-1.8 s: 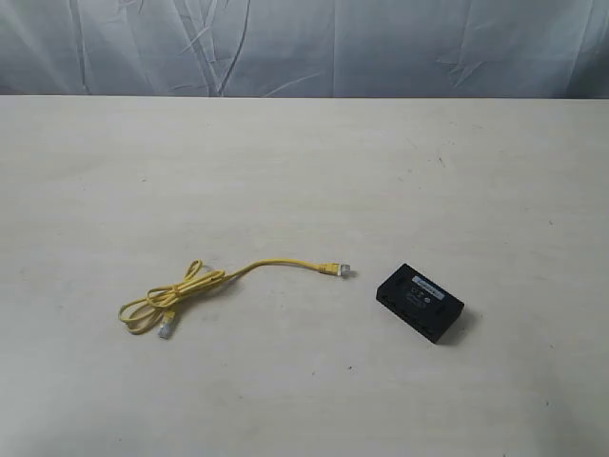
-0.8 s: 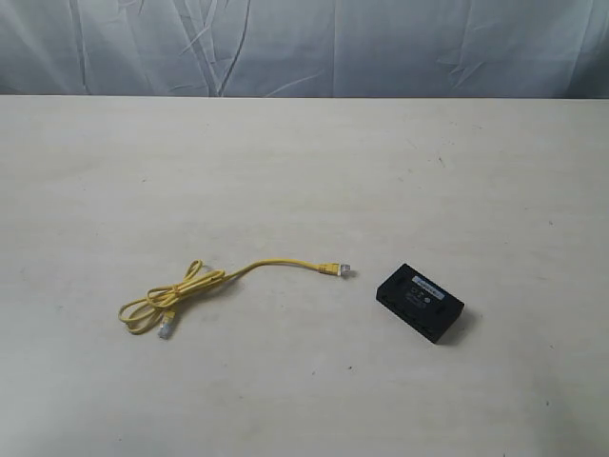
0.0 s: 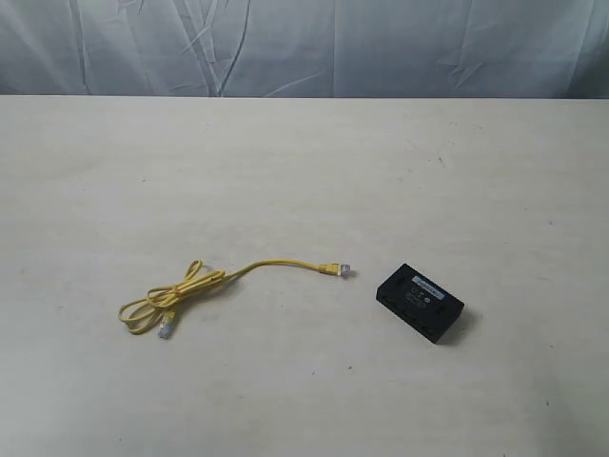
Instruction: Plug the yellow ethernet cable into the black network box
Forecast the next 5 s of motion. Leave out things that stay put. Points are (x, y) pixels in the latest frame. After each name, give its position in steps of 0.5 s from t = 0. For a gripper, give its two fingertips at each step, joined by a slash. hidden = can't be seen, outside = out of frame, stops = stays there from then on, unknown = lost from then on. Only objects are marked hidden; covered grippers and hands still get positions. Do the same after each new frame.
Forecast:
robot's left gripper: outside outside outside outside outside (171, 164)/(172, 164) (252, 203)/(252, 203) (264, 232)/(264, 232) (294, 248)/(294, 250) (295, 237)/(293, 259) (293, 247)/(291, 268)

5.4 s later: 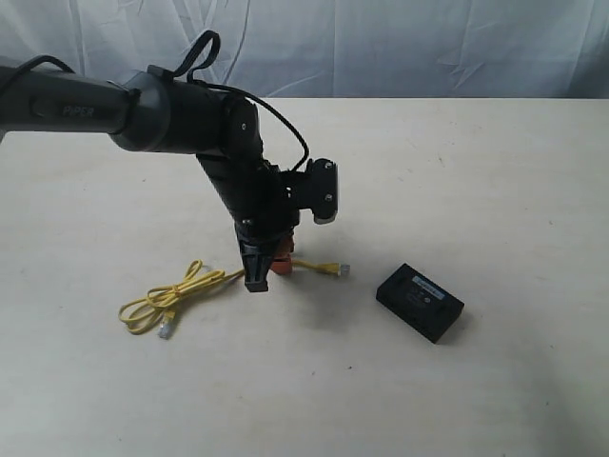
yellow ethernet cable: (209, 288) (201, 296) (193, 308) (197, 319) (194, 329) (200, 330) (206, 331) (211, 333) (209, 340) (207, 346) (207, 353)
robot's left gripper: (291, 256)/(288, 277) (288, 268)/(287, 271) (272, 276)/(272, 279) (288, 276)/(288, 279) (279, 289)/(279, 292) (284, 289)/(284, 292) (290, 287)/(290, 290) (296, 291)/(296, 294) (294, 297)/(294, 300) (295, 300)/(295, 303) (289, 314)/(289, 317)
robot's right gripper: outside outside outside outside outside outside outside (528, 206)/(528, 206) (457, 274)/(457, 274) (454, 287)/(454, 287) (449, 298)/(449, 298)

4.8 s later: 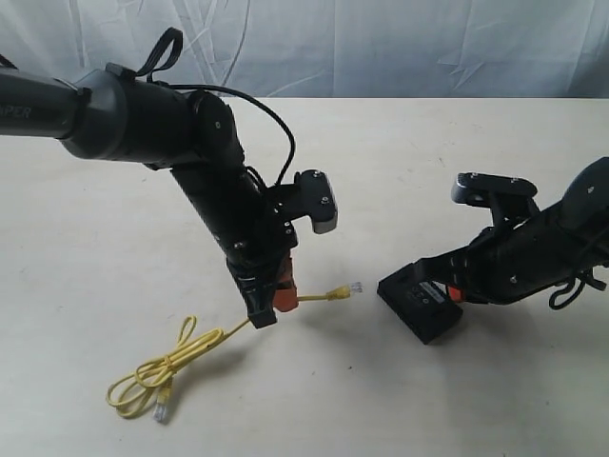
yellow ethernet cable: (206, 350) (213, 355) (233, 356) (239, 367) (241, 364) (241, 365) (239, 366) (242, 363) (245, 361) (247, 358) (248, 354)
robot's left gripper: (292, 308)/(292, 310) (298, 318)/(299, 321) (320, 306)/(320, 309) (323, 324)/(324, 327) (325, 320)/(325, 323) (326, 319)/(327, 322) (321, 314)/(322, 318) (323, 316)/(323, 320) (326, 316)/(326, 319) (333, 316)/(334, 319) (325, 313)/(325, 316)
robot's right gripper: (450, 296)/(450, 296) (449, 296)/(449, 296) (448, 296)/(448, 296) (467, 248)/(467, 248) (438, 284)/(438, 284) (434, 293)/(434, 293) (433, 292)/(433, 292) stops

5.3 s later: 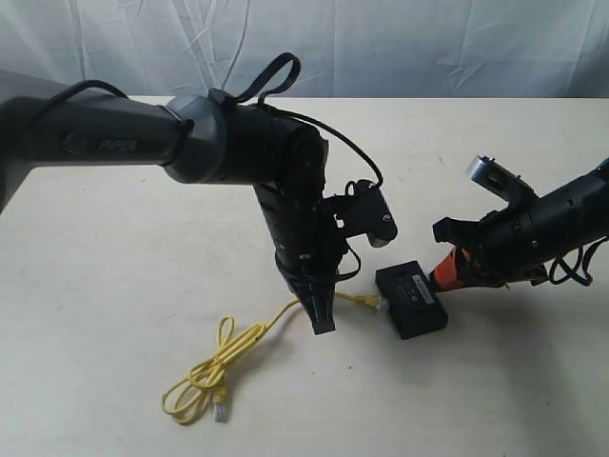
yellow ethernet cable: (249, 351) (251, 357) (250, 355) (248, 357) (244, 362) (241, 364) (241, 363) stops
robot's left gripper: (323, 300)/(324, 303) (327, 308)/(328, 311) (319, 299)/(320, 302) (316, 300)/(317, 303) (317, 309)/(318, 312) (316, 310)/(317, 313) (316, 308)/(317, 311) (313, 311)/(314, 314) (315, 309)/(316, 312) (316, 308)/(317, 310) (321, 308)/(322, 310)

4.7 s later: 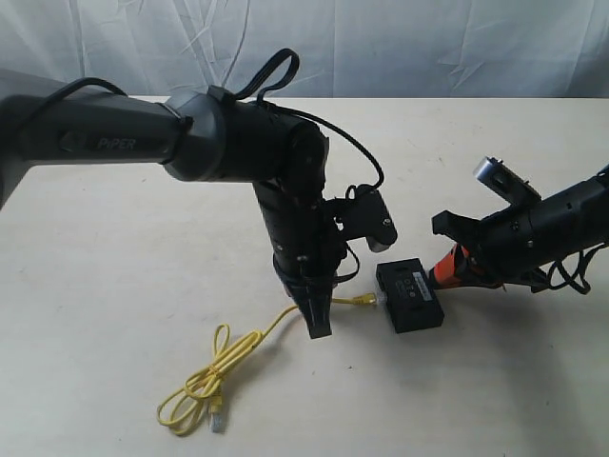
robot's right gripper: (425, 281)/(425, 281) (426, 281)/(426, 281) (426, 281)/(426, 281) (426, 282)/(426, 282) (428, 282)/(428, 282) (428, 282)/(428, 282) (428, 282)/(428, 282) (428, 283)/(428, 283) (427, 276)/(427, 276) (438, 270)/(438, 270) (434, 278)/(434, 278)

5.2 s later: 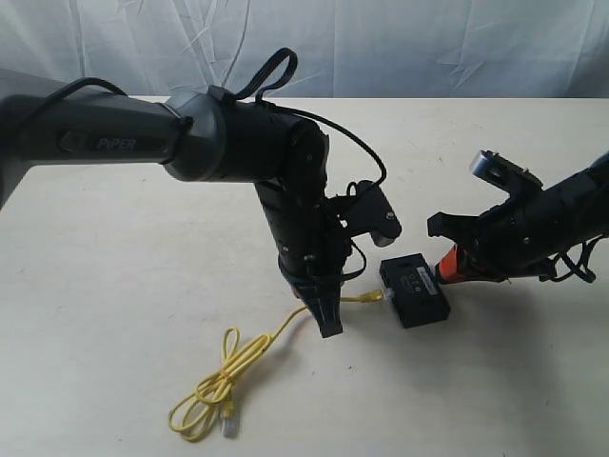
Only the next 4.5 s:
robot's left gripper: (328, 308)/(329, 311) (329, 304)/(330, 307) (332, 301)/(333, 304) (336, 299)/(337, 302) (327, 303)/(328, 306) (325, 302)/(325, 305) (329, 297)/(330, 300) (327, 285)/(332, 312) (297, 228)/(299, 234) (170, 136)/(170, 136)
robot's right gripper: (434, 277)/(434, 277) (433, 279)/(433, 279) (425, 281)/(425, 281) (440, 261)/(440, 261) (418, 285)/(418, 285) (419, 284)/(419, 284) (434, 253)/(434, 253) (435, 254)/(435, 254) (437, 236)/(437, 236) (540, 193)/(540, 193)

